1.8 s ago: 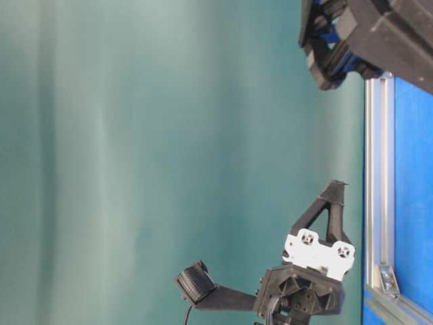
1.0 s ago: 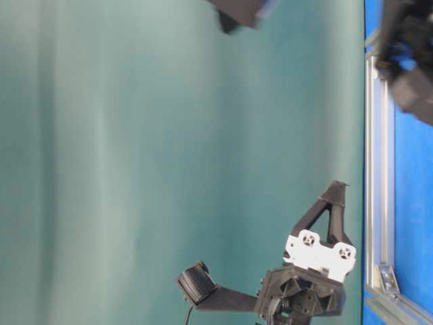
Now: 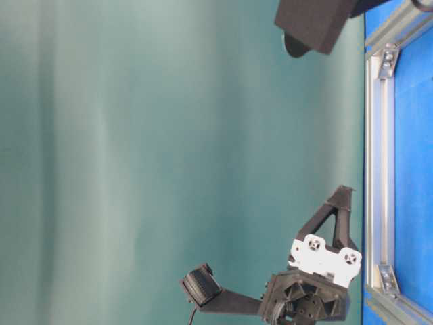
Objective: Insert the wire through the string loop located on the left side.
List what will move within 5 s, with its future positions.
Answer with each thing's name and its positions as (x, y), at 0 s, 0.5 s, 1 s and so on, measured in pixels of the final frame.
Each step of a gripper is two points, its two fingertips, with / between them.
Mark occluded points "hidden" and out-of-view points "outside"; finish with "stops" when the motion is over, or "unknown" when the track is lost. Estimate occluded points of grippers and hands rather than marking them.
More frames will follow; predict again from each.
black USB wire: hidden hidden hidden hidden hidden hidden (416, 204) (419, 208) (429, 252) (431, 273) (431, 281)
right gripper: outside outside outside outside outside (432, 199)/(428, 204) (413, 191)/(406, 197) (416, 198)/(409, 204) (429, 239)/(423, 243) (432, 255)/(427, 259) (432, 261)/(428, 265)

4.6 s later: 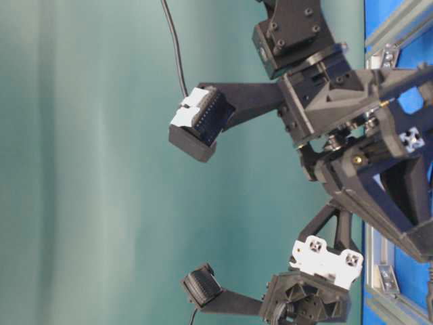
black USB wire: (431, 274) (431, 283) (431, 292) hidden hidden hidden hidden hidden hidden hidden hidden
left gripper: (349, 188)/(347, 188) (349, 188)/(347, 188) (350, 188)/(348, 188) (350, 188)/(348, 188) (346, 189)/(344, 188) (345, 215)/(343, 214) (349, 282)/(347, 281) outside outside outside outside
right gripper: (432, 257)/(427, 261) (432, 262)/(428, 266) (432, 267)/(429, 271) outside outside outside outside outside outside outside outside

